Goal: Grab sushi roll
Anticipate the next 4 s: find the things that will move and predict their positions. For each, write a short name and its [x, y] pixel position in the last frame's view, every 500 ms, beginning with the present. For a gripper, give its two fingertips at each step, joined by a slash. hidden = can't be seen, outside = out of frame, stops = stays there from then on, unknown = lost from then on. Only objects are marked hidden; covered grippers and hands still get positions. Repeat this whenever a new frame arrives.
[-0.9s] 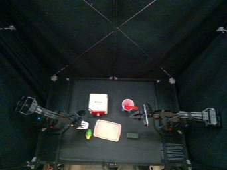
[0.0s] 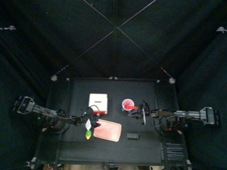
robot's left gripper: [98, 119]/[101, 125] [102, 111]/[103, 119] [101, 114]/[101, 122] [100, 116]/[99, 124] stops
robot's right gripper: [130, 116]/[129, 114] [129, 120]/[130, 118] [132, 126]/[134, 124] [133, 127]/[134, 123] [133, 134]/[134, 126] [132, 139]/[133, 131] [132, 140]/[133, 132] stops

